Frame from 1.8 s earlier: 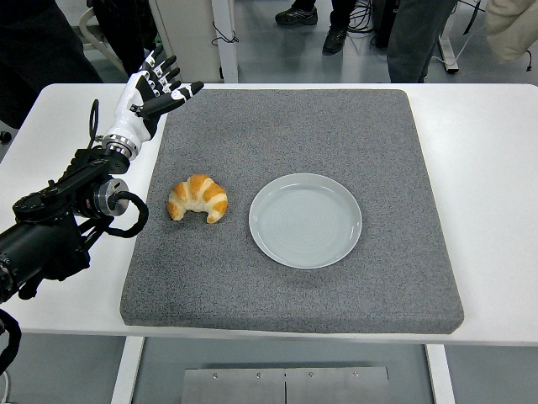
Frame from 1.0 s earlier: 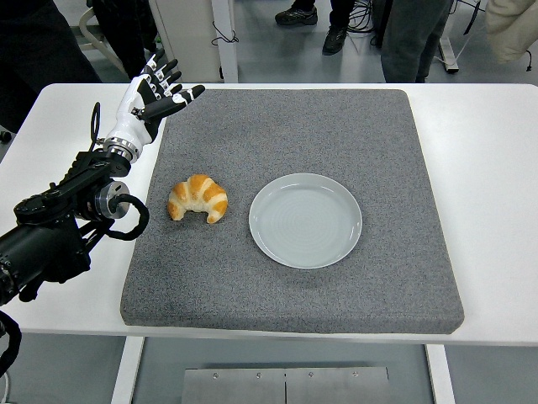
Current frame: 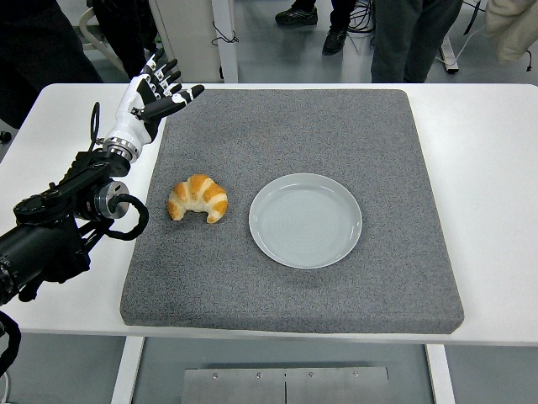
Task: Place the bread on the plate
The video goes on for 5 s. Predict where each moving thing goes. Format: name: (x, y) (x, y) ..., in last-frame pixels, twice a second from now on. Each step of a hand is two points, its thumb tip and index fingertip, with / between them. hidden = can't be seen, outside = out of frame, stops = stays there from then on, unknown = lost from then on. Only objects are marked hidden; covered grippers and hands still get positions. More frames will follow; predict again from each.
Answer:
white and black robot hand: (203, 88)/(162, 50) (207, 86)/(167, 48) (210, 88)/(173, 50) (221, 98)/(192, 50) (223, 137)/(217, 66) (202, 187)/(222, 113) (198, 207)/(224, 136) (197, 216)/(222, 147) (202, 216)/(224, 149) (208, 214)/(229, 160) (211, 211)/(229, 180)

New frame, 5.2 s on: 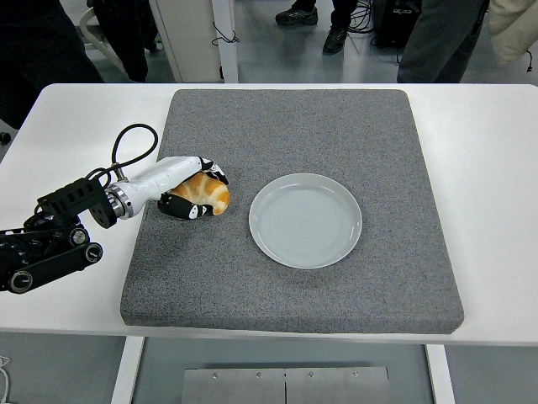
croissant: (199, 193) (198, 169) (182, 107) (169, 67) (228, 83) (308, 112) (327, 165) (320, 200) (311, 214) (301, 214) (301, 212)
white and black robot hand: (212, 210)/(228, 183) (211, 185)/(228, 160) (196, 124)/(213, 96) (185, 87)/(203, 57) (242, 100)/(260, 72) (317, 126)/(341, 101) (332, 178)/(359, 156) (326, 212)/(351, 191) (317, 226)/(341, 206) (308, 226)/(330, 205) (308, 226)/(330, 202)

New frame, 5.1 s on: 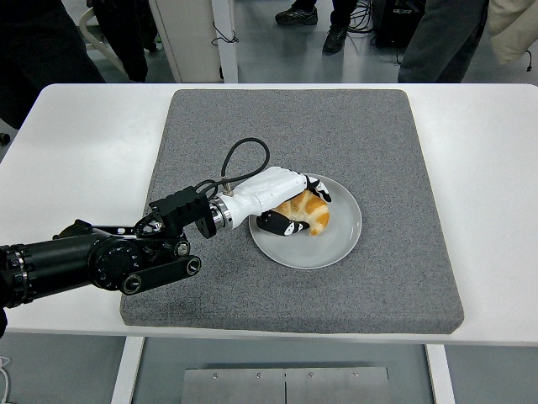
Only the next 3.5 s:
croissant: (301, 212) (302, 206) (306, 195) (304, 207) stops
white and black robot hand: (308, 226)/(330, 201) (310, 222)/(335, 182) (316, 200)/(340, 144) (318, 168)/(327, 99) (290, 88)/(258, 16) (236, 47)/(196, 4) (211, 63)/(175, 30) (198, 77)/(160, 45)

